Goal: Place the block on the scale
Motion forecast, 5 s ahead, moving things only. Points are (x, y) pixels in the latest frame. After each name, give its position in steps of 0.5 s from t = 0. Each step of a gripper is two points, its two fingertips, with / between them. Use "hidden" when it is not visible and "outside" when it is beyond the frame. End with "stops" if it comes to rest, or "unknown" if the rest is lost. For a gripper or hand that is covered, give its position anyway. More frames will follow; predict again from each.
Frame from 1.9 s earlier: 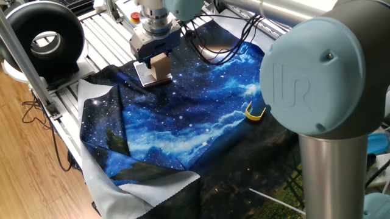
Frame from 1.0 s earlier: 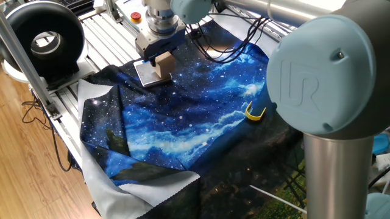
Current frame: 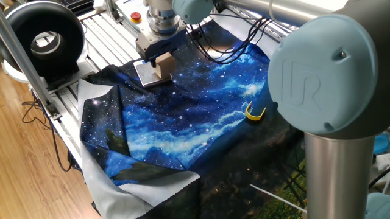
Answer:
brown wooden block: (165, 64) (168, 67) (162, 63) (156, 59) (152, 56) (148, 54) (152, 55) (153, 57) stops
gripper: (159, 63)/(161, 63) (161, 66)/(163, 65) (158, 59)/(159, 59) (147, 53)/(149, 53) (147, 56)/(149, 55) (144, 54)/(146, 53) (149, 54)/(151, 54) (149, 57)/(151, 57) stops

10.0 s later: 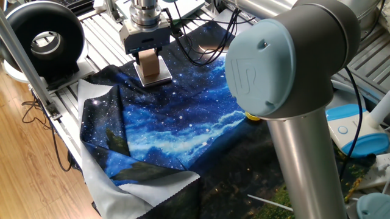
gripper: (143, 63)/(149, 62) (145, 64)/(151, 62) (141, 64)/(154, 62) (139, 66)/(157, 62) (136, 67)/(160, 62) (136, 66)/(160, 61) (136, 60)/(161, 54) (147, 51)/(154, 49) (154, 46)/(161, 44) (160, 45)/(163, 44) (164, 46)/(166, 45)

